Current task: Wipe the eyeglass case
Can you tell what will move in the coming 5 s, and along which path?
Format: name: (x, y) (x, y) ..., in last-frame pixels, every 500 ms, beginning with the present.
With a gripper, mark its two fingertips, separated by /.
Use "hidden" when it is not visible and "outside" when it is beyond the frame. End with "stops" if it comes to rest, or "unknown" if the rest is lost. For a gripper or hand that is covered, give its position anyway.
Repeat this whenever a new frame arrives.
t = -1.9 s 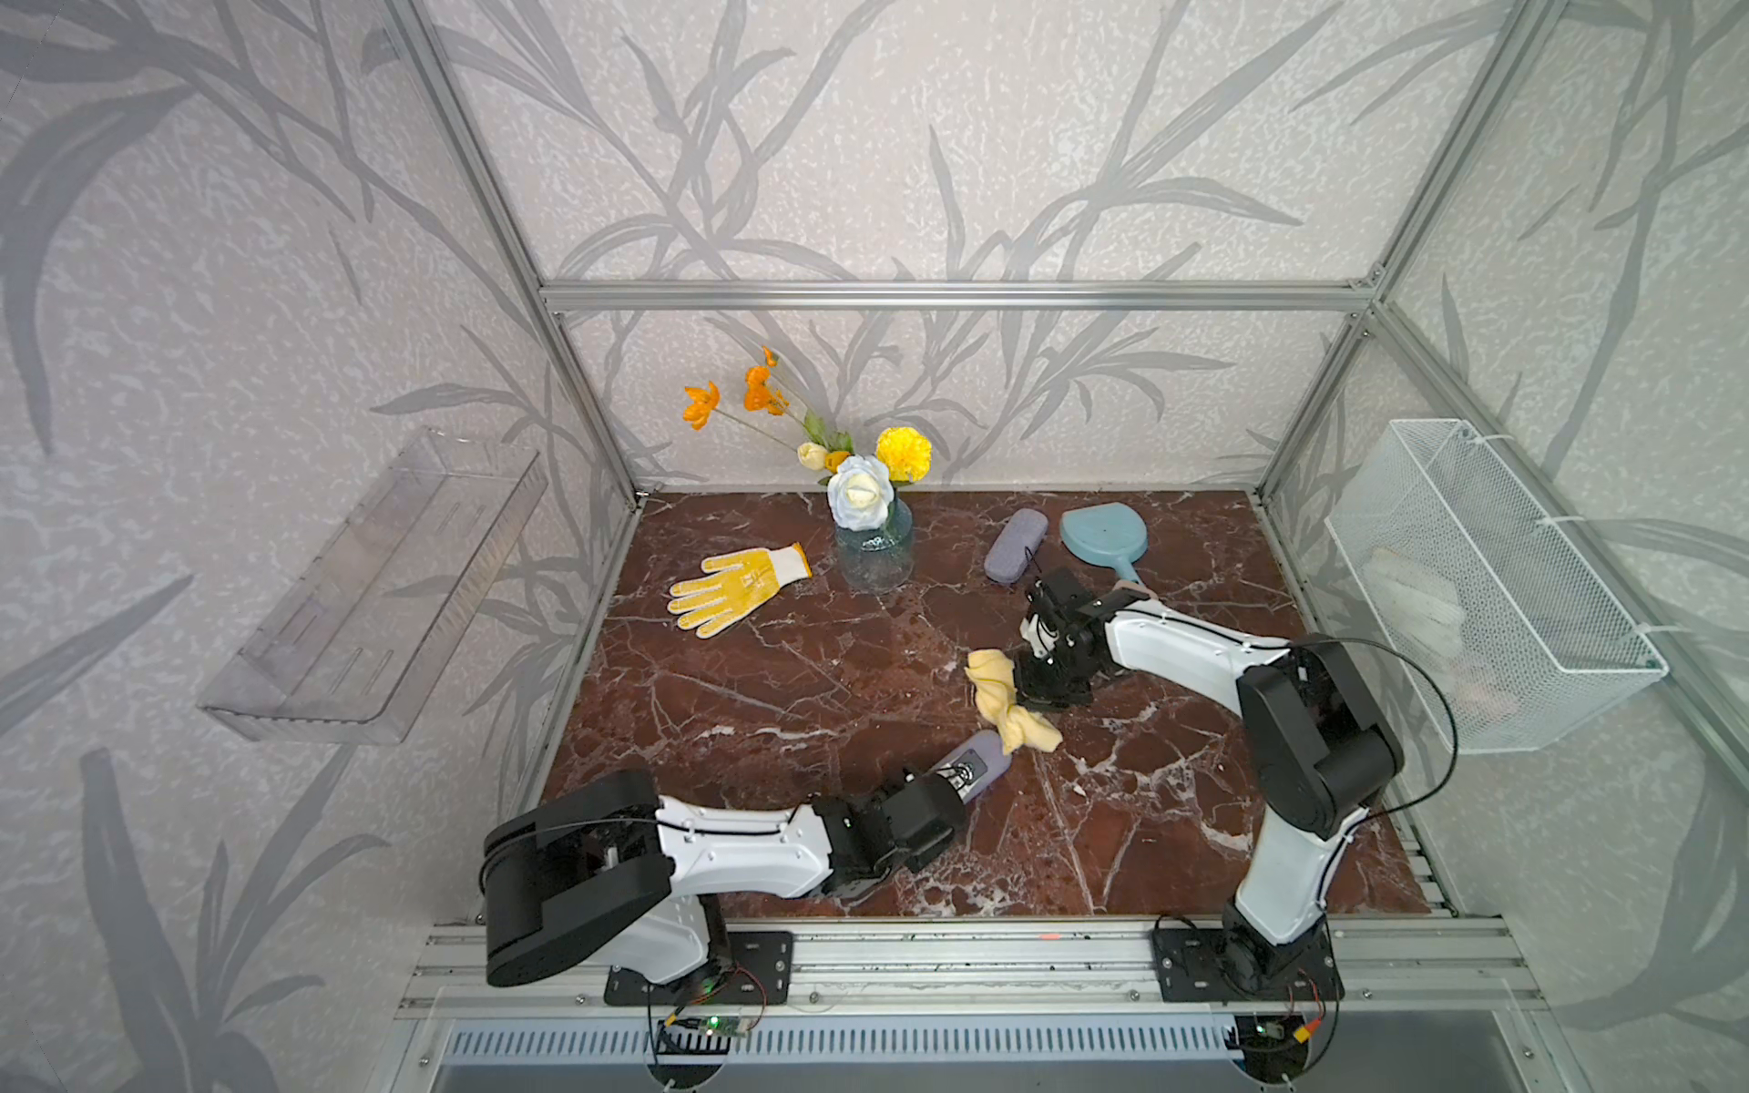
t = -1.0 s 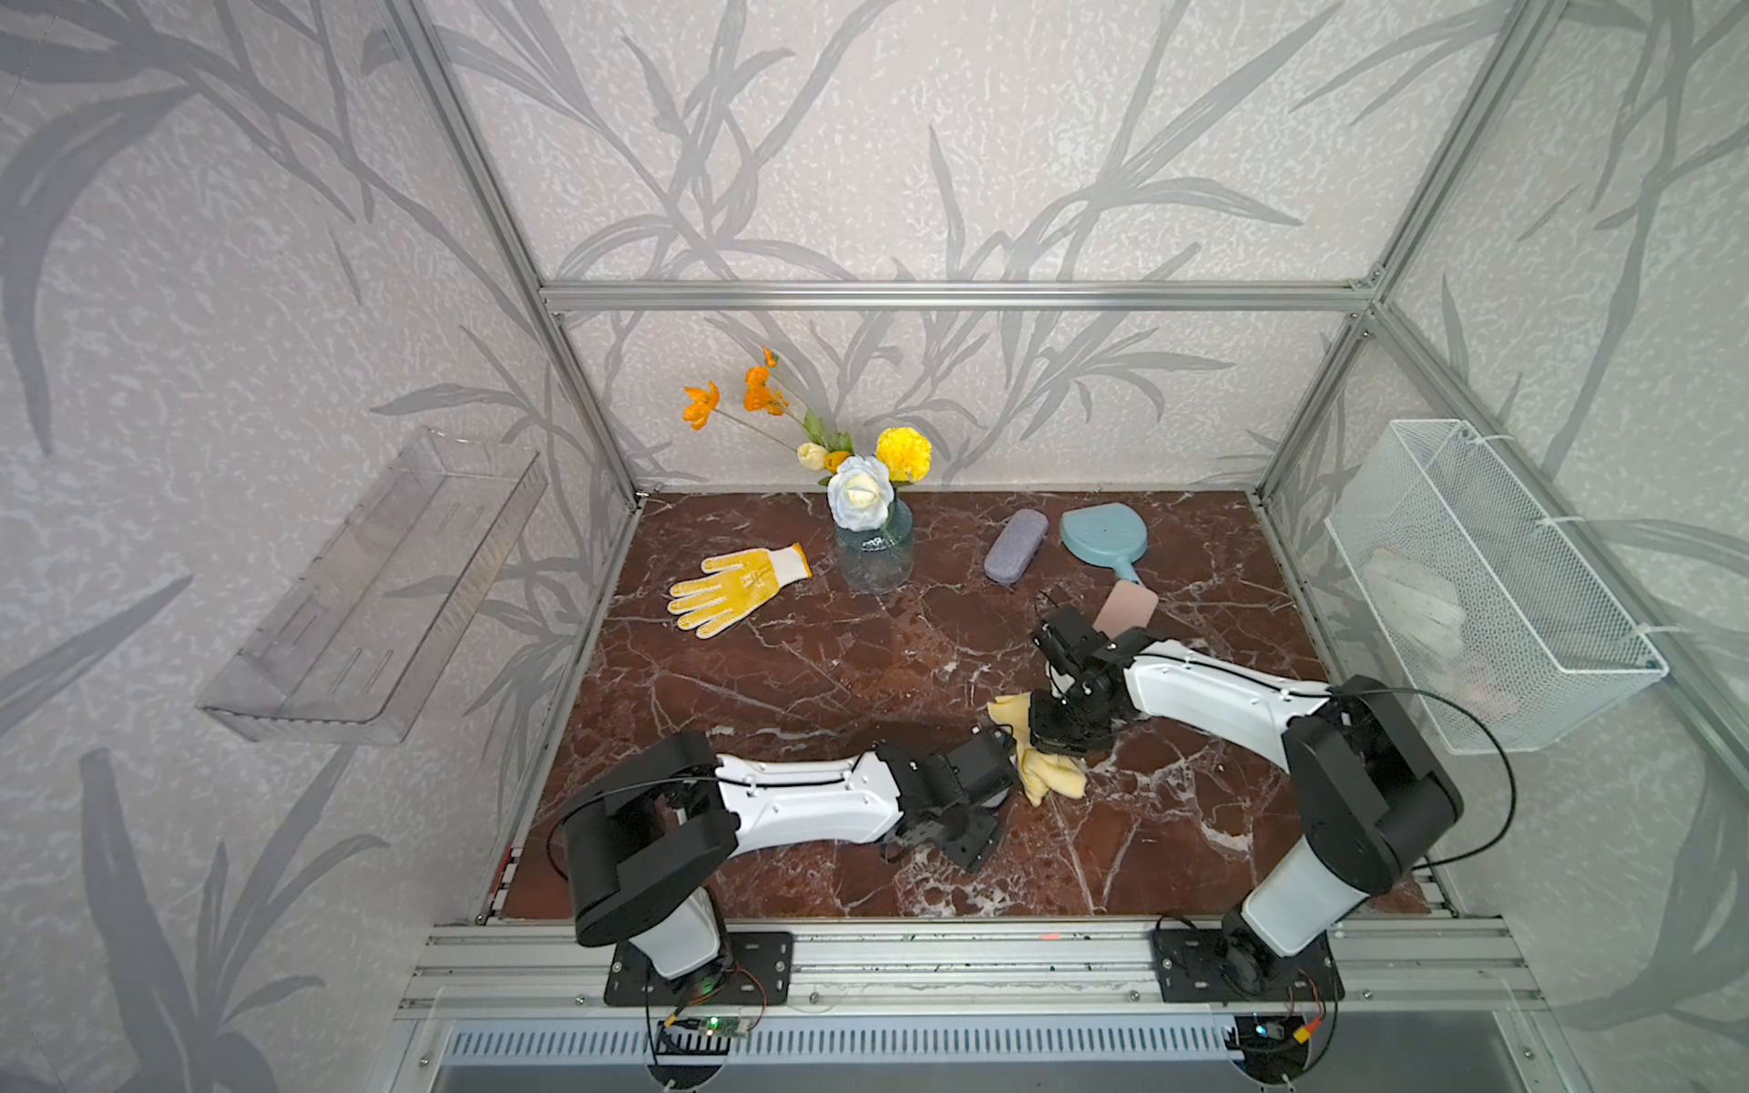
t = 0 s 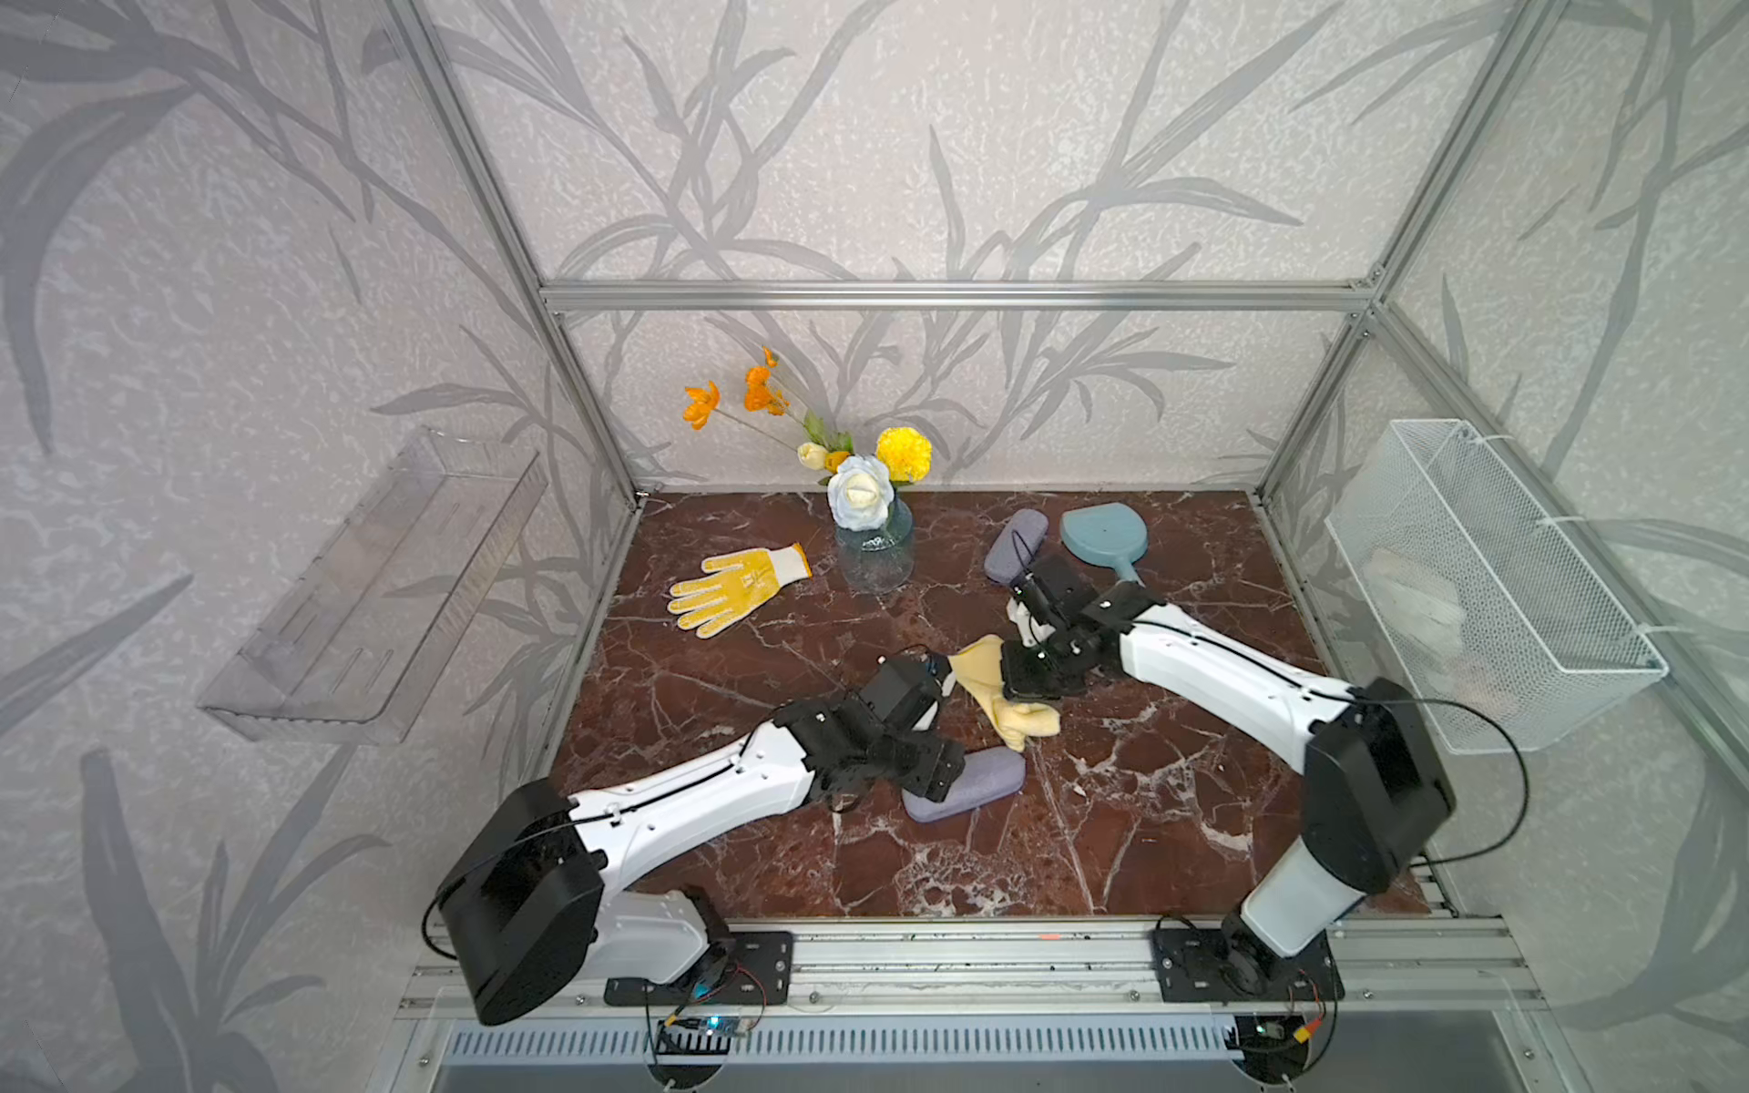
yellow cloth: (1000, 694) (1046, 756) (1050, 787) (1052, 796) (1043, 753) (995, 757) (991, 750) (1018, 728) (995, 744) (984, 728) (1016, 709)
robot's left gripper: (911, 744)/(961, 770) (912, 767)/(961, 804) (924, 786)/(973, 824) (930, 789)/(960, 820) (933, 787)/(960, 820) (933, 785)/(959, 818) (932, 788)/(958, 822) (924, 790)/(951, 823) stops
robot's right gripper: (1006, 694)/(1010, 694) (1062, 763)/(1066, 764) (1040, 814)/(1044, 814) (1043, 807)/(1047, 807) (1042, 746)/(1046, 746) (1007, 747)/(1011, 747) (983, 754)/(986, 754) (1002, 741)/(1006, 741) (1037, 731)/(1041, 731) (974, 758)/(977, 758) (1008, 704)/(1011, 703)

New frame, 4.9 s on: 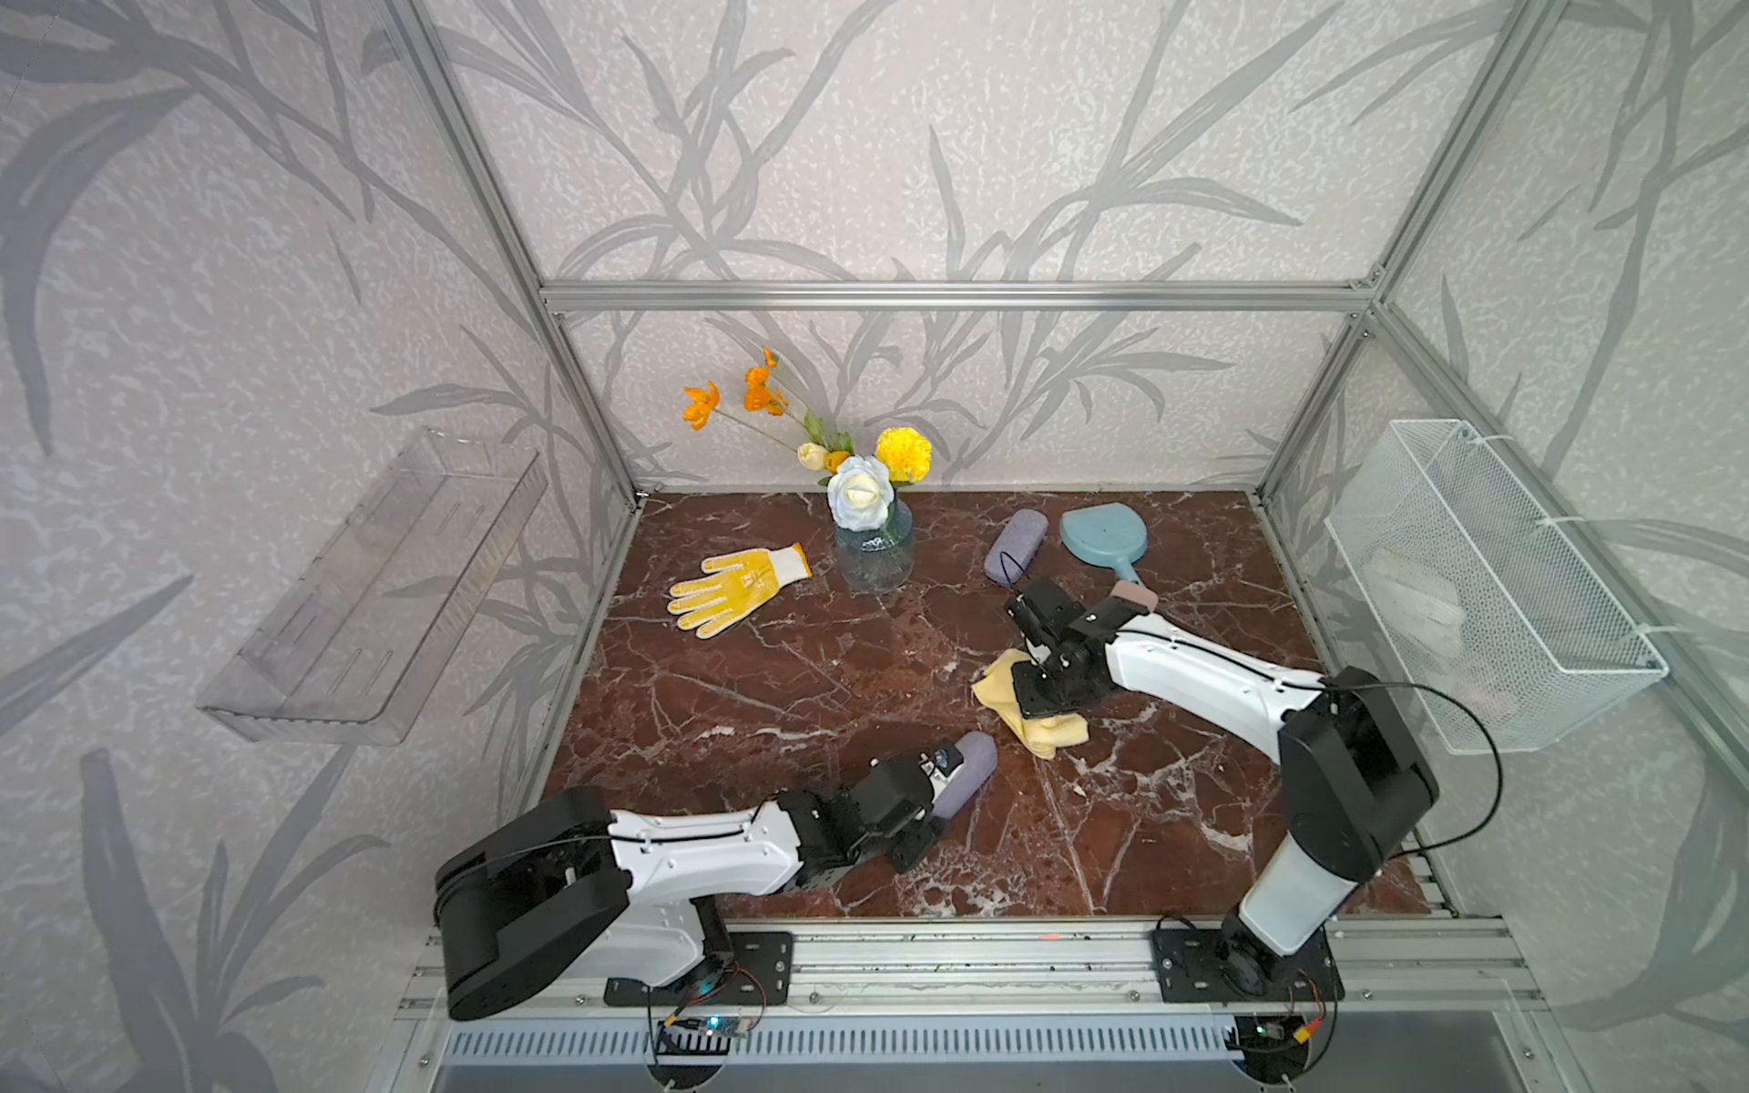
yellow cloth: (1028, 702) (970, 738) (954, 724) (1011, 710) (891, 754) (981, 697) (937, 735) (958, 703) (990, 712) (1011, 719) (1011, 779)
robot's right gripper: (1033, 705)/(1037, 704) (981, 740)/(984, 741) (964, 728)/(968, 727) (1015, 710)/(1019, 709) (901, 756)/(905, 755) (986, 703)/(990, 702) (956, 743)/(959, 742) (976, 689)/(979, 686) (997, 731)/(1001, 730) (1017, 734)/(1020, 735) (1000, 782)/(1004, 783)

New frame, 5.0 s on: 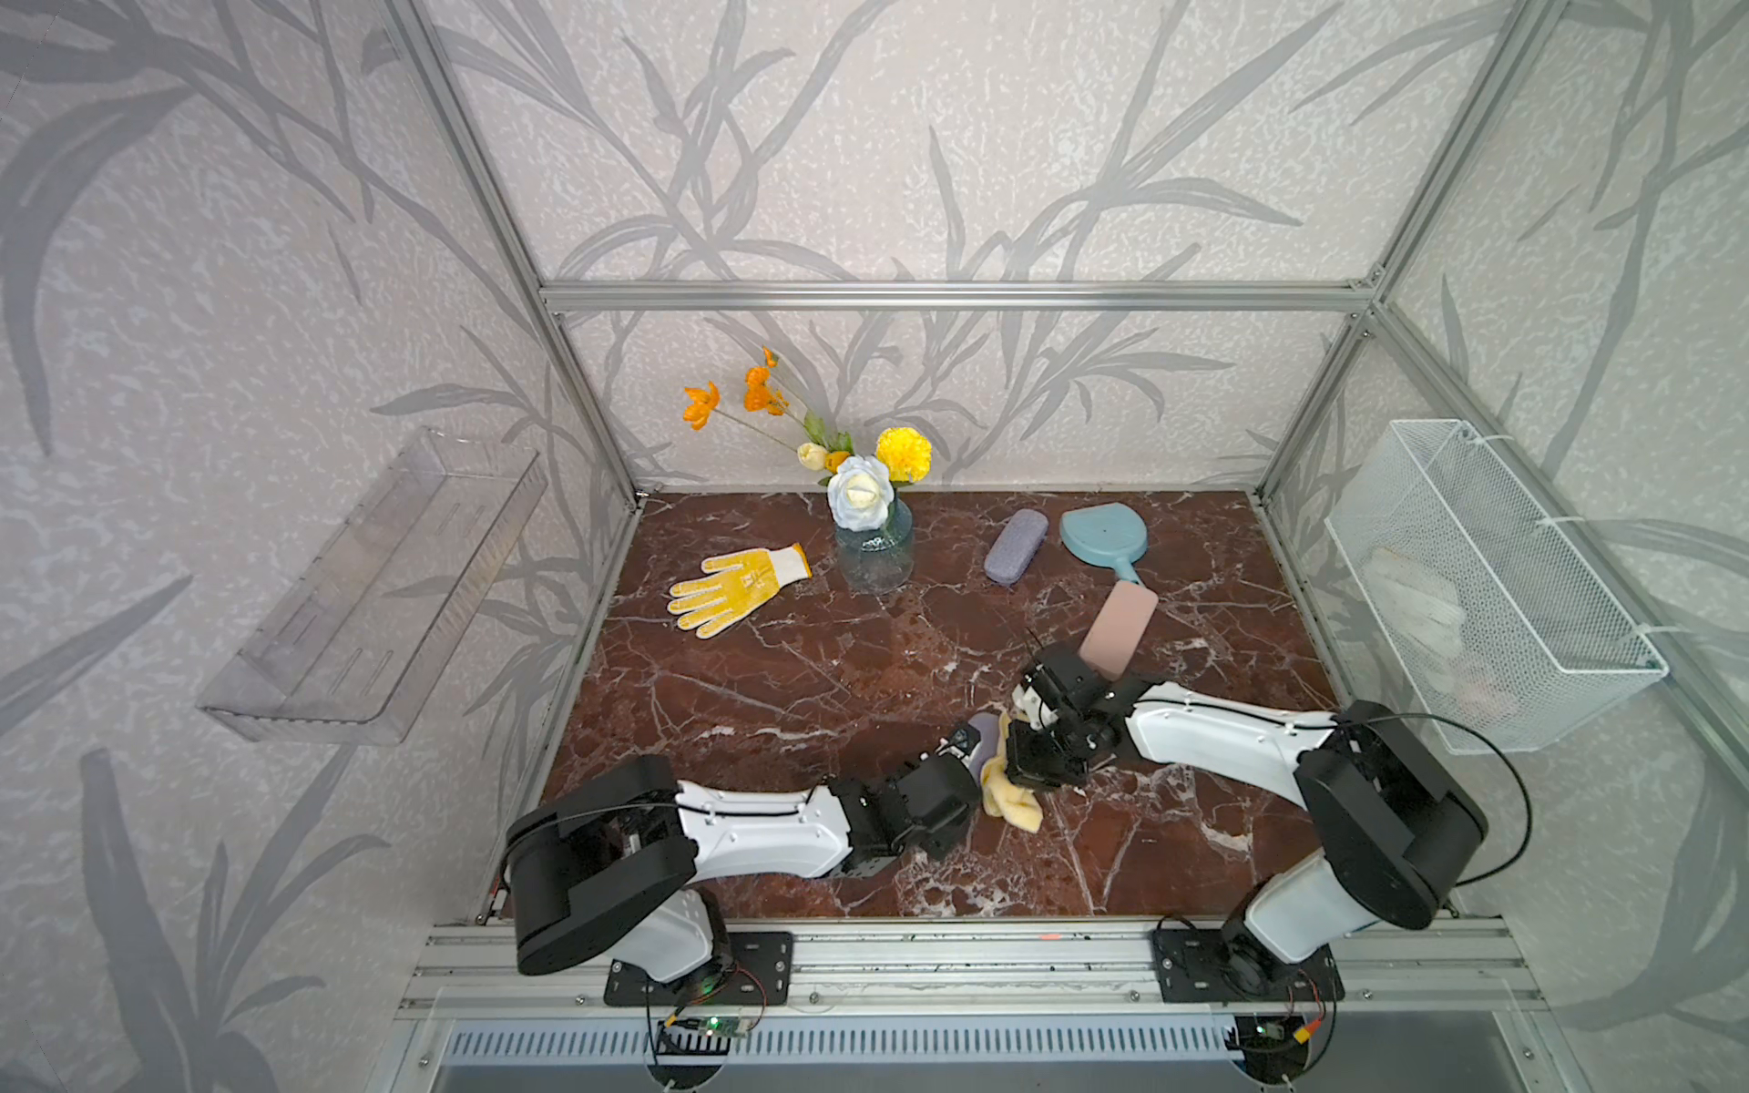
yellow cloth: (1011, 779) (995, 779) (1014, 703) (953, 709) (954, 726) (1010, 699) (1018, 736) (996, 792) (996, 760) (984, 673) (924, 756)
robot's right gripper: (1000, 782)/(1004, 783) (980, 779)/(984, 780) (1023, 666)/(1027, 666) (932, 735)/(935, 734) (982, 721)/(986, 720) (997, 695)/(1000, 692) (1021, 753)/(1024, 751) (982, 805)/(986, 805) (991, 743)/(994, 744) (981, 673)/(985, 673) (935, 750)/(938, 749)

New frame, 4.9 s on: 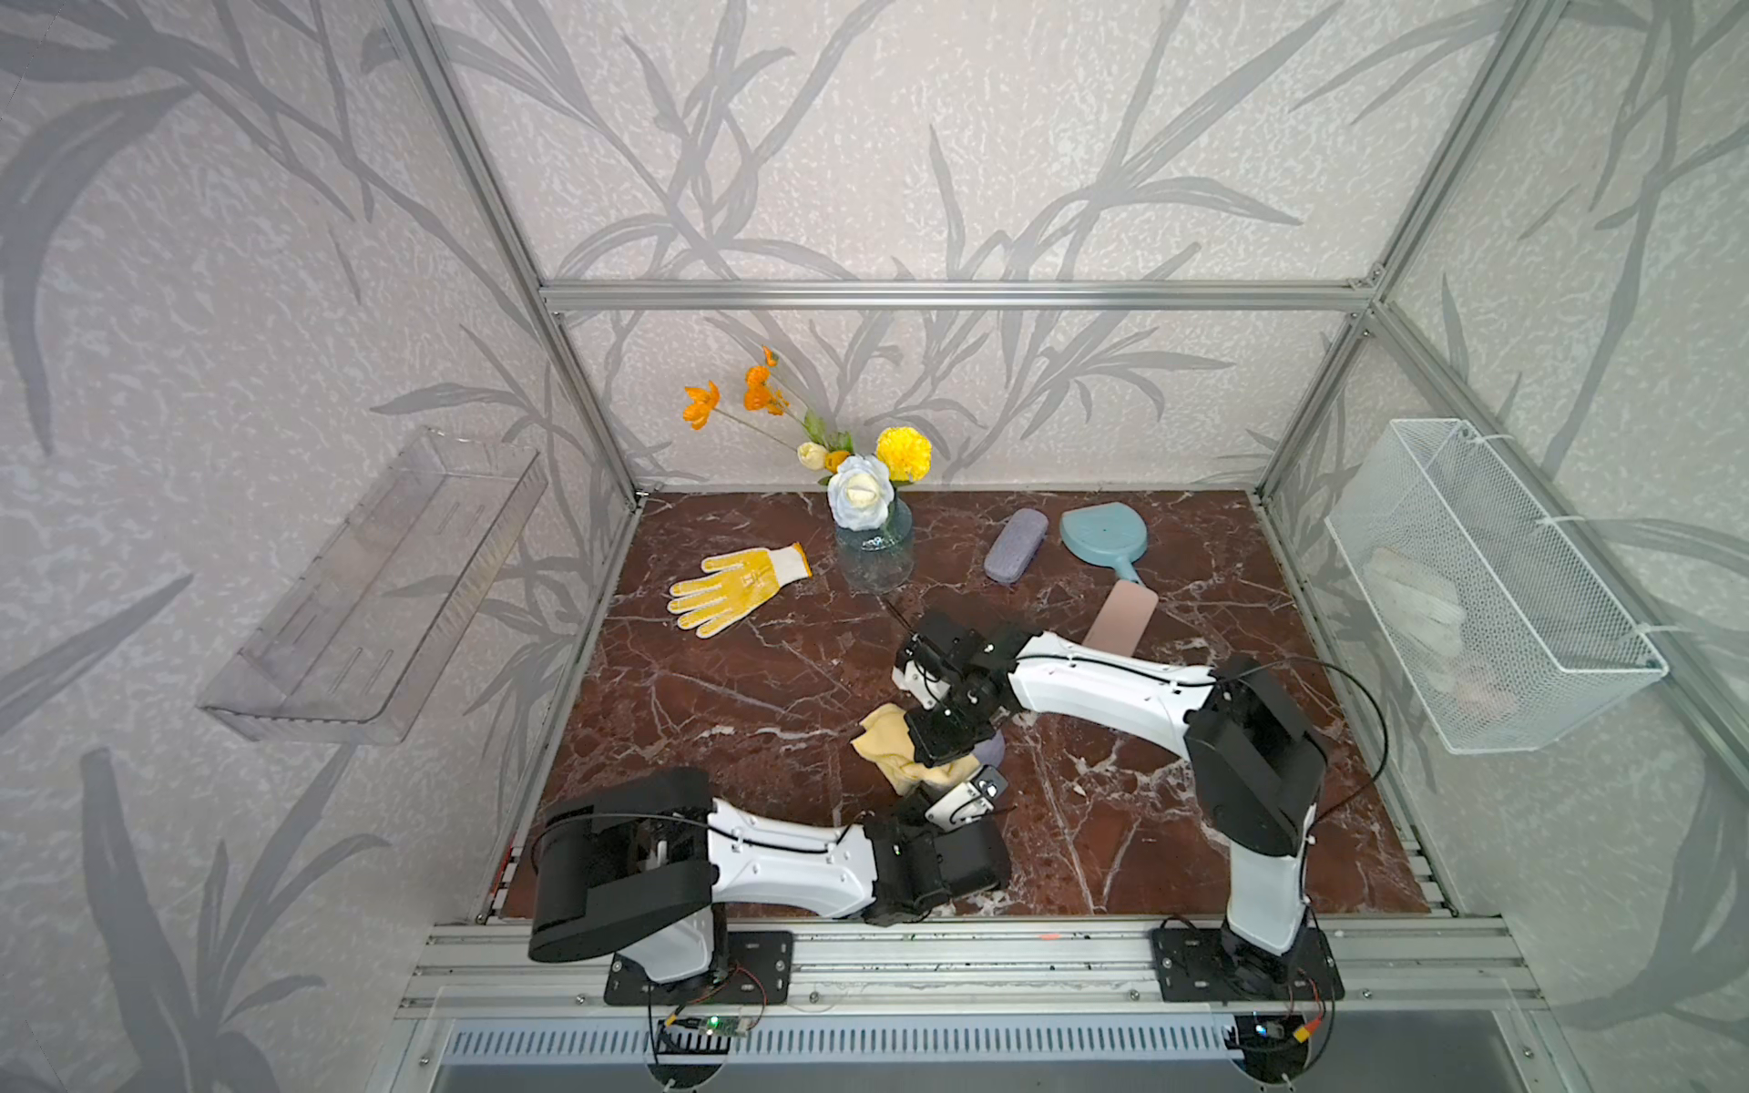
yellow cloth: (910, 754) (980, 763) (1033, 759) (973, 748) (900, 766) (927, 751) (946, 743) (953, 740) (996, 705) (1093, 724) (1155, 760)
purple eyeglass case: (959, 773) (952, 765) (930, 752) hidden hidden hidden hidden (823, 732) (823, 732) (823, 732) hidden
robot's left gripper: (926, 788)/(955, 818) (924, 785)/(954, 815) (900, 767)/(934, 790) (864, 758)/(902, 768) (821, 754)/(861, 756) (811, 758)/(850, 759) (797, 765)/(849, 767) (777, 756)/(836, 758) (743, 700)/(820, 697) (855, 652)/(921, 667) (1006, 602)/(1068, 629)
robot's right gripper: (920, 761)/(923, 760) (1020, 709)/(1023, 708) (1033, 768)/(1037, 767) (980, 752)/(983, 752) (885, 760)/(889, 760) (946, 742)/(950, 743) (948, 746)/(951, 747) (949, 743)/(953, 744) (983, 710)/(987, 709) (1100, 725)/(1104, 726) (1181, 765)/(1186, 767)

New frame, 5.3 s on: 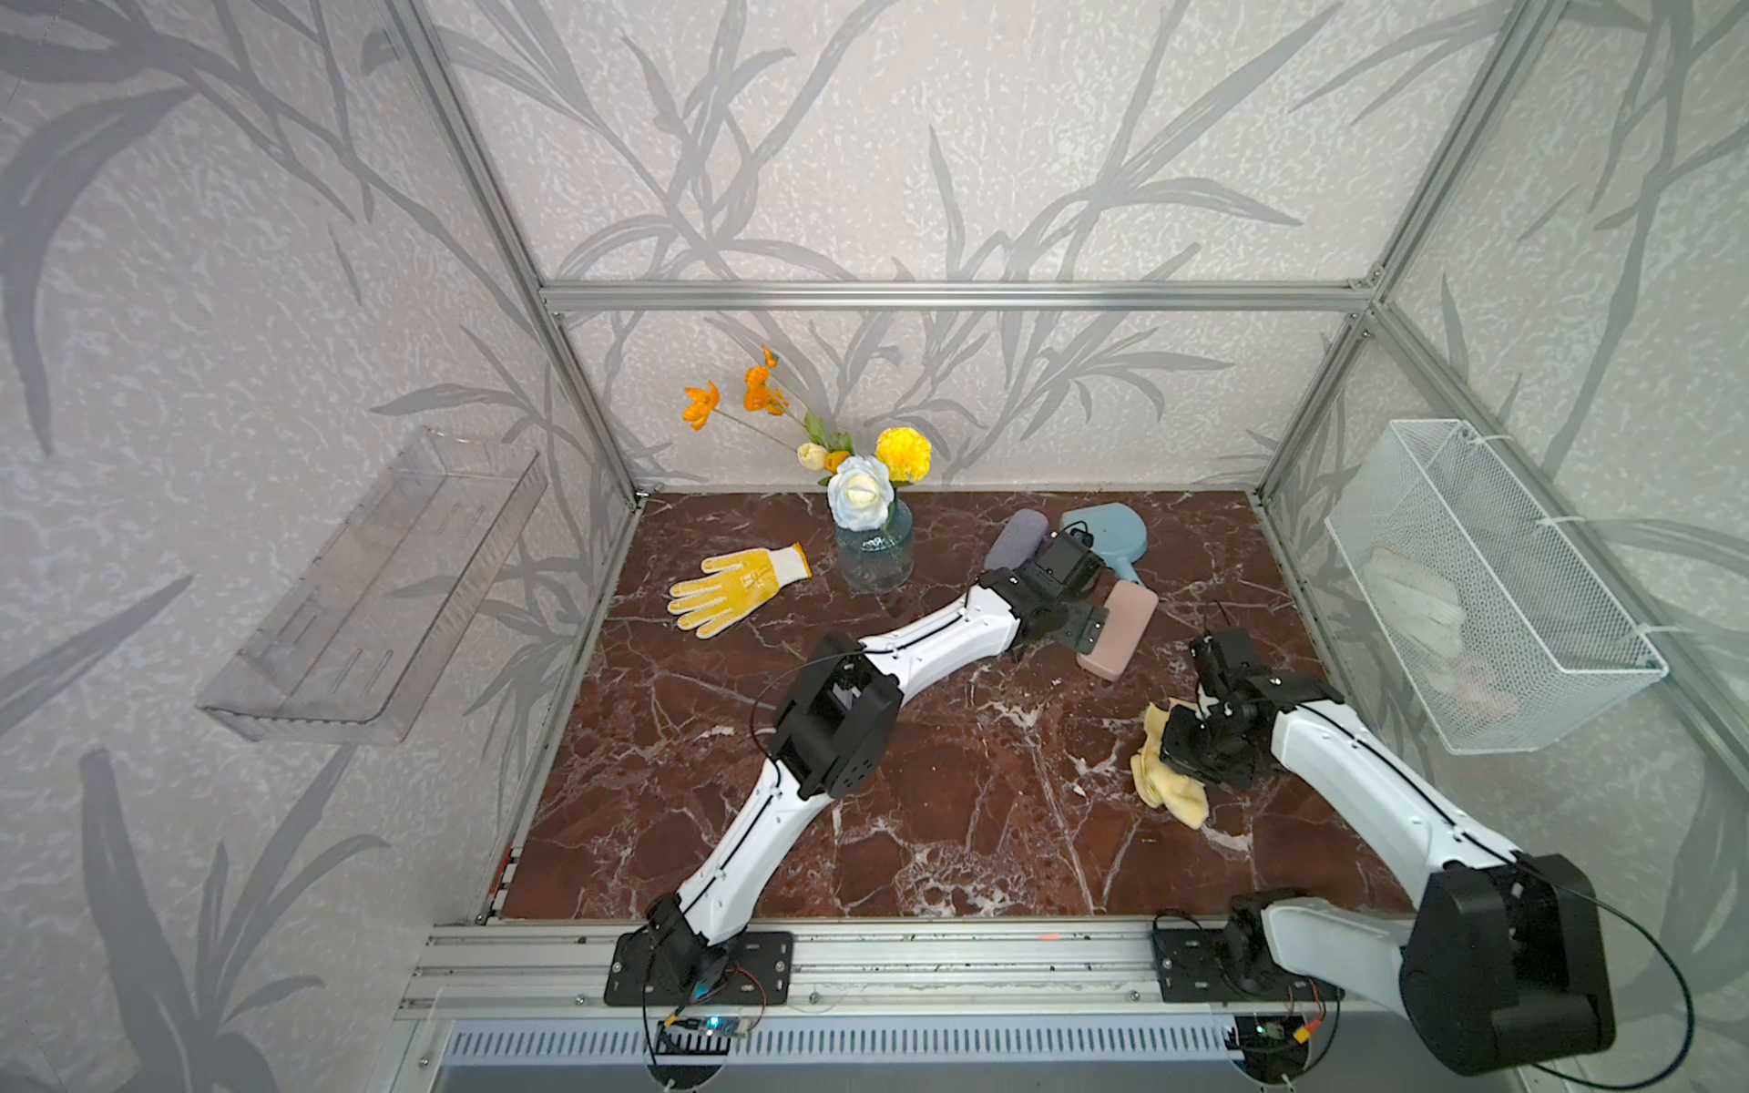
yellow cloth: (1170, 768) (1172, 765) (1175, 763) (1172, 764) (1160, 761) (1115, 741) (1068, 737) (1031, 749) (1017, 743) (1011, 730) (1003, 744)
pink eyeglass case: (1118, 628) (1118, 628) (1118, 628) (1115, 633) (1098, 650) (1028, 717) (980, 765) (969, 777) stops
robot's left gripper: (1034, 596)/(1092, 623) (1059, 593)/(1116, 616) (1073, 609)/(1130, 634) (1084, 633)/(1135, 660) (1066, 648)/(1102, 675) (953, 720)/(988, 755) (931, 770)/(967, 816) stops
robot's right gripper: (1176, 765)/(1180, 767) (1178, 763)/(1182, 765) (1181, 760)/(1185, 762) (1179, 762)/(1183, 764) (1178, 763)/(1182, 765) (1123, 723)/(1127, 724) (1077, 744)/(1081, 744) (1028, 762)/(1031, 761) (996, 767)/(1000, 766) (1046, 722)/(1050, 721) (990, 771)/(993, 771)

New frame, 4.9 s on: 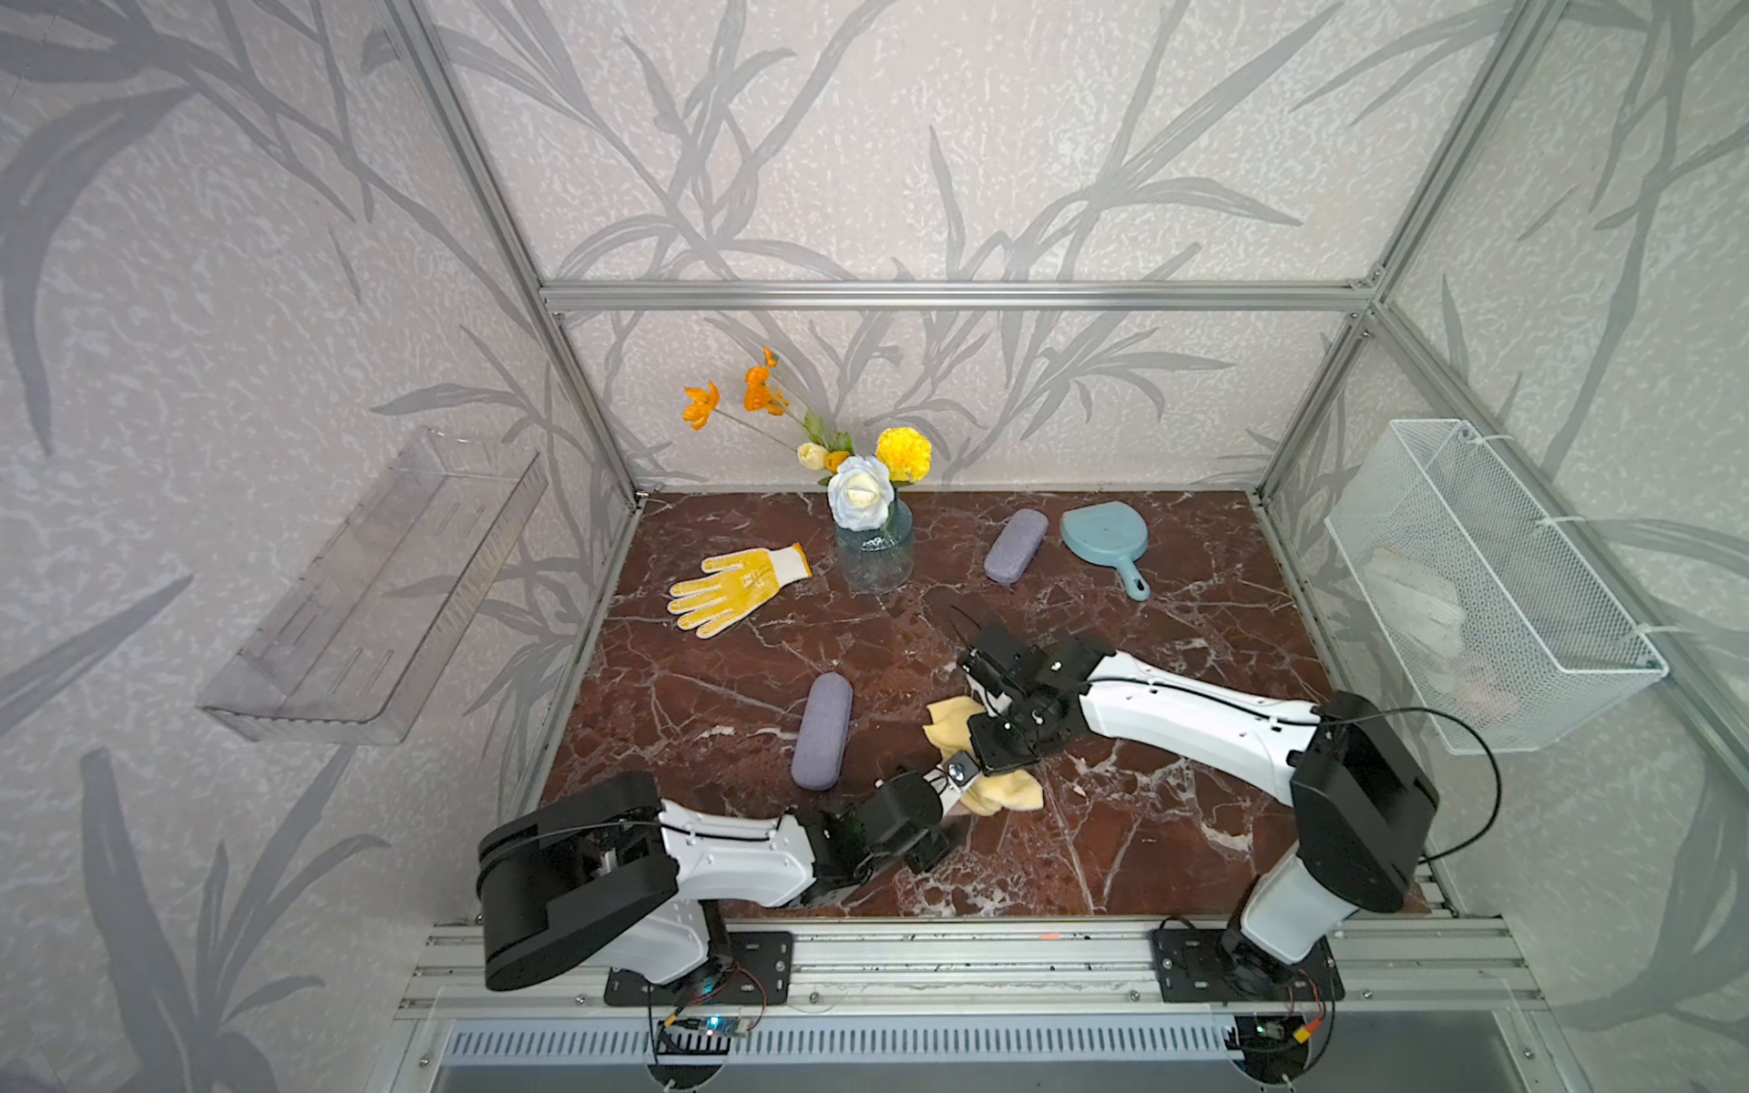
yellow cloth: (984, 757) (1055, 708) (967, 743) (1015, 713) (983, 742) (1019, 744) (1032, 758) (998, 736) (963, 714) (966, 709) (981, 710)
pink eyeglass case: (965, 781) (978, 771) (978, 771) (980, 771) (977, 771) (971, 771) (975, 768) (983, 776) (990, 785) (998, 787) (1006, 787)
robot's right gripper: (987, 763)/(991, 762) (1056, 703)/(1059, 702) (974, 749)/(978, 748) (996, 711)/(999, 709) (1023, 730)/(1027, 729) (1000, 761)/(1004, 760) (1079, 717)/(1083, 715) (993, 753)/(996, 753) (1025, 691)/(1029, 689) (983, 749)/(986, 749) (962, 724)/(965, 722)

